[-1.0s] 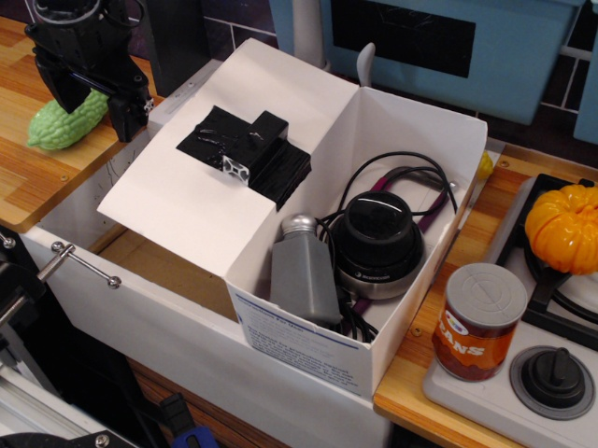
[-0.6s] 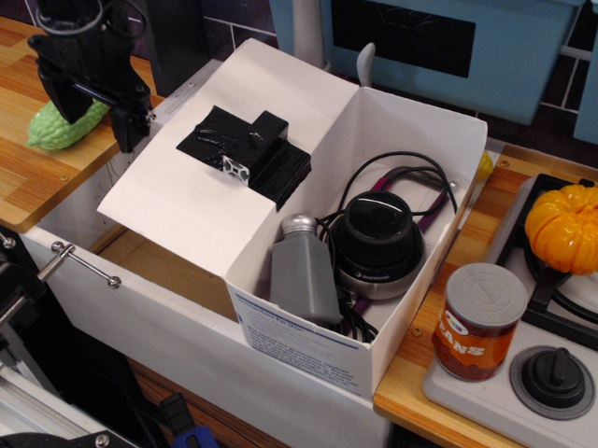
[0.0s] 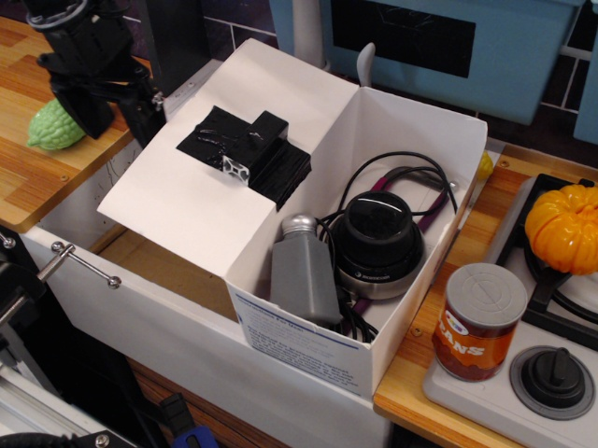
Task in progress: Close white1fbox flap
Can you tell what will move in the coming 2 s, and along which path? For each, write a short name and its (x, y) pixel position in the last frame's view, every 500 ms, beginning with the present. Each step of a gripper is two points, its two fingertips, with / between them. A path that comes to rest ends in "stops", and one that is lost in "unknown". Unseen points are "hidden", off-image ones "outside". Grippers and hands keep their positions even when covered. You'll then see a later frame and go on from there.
white cardboard box flap: (232, 154) (243, 142) (261, 128) (324, 148) (354, 185)
black robot gripper: (96, 138)/(150, 153) (126, 108)/(183, 119) (156, 65)/(225, 82) (240, 102)/(319, 133) (292, 151)/(374, 179)

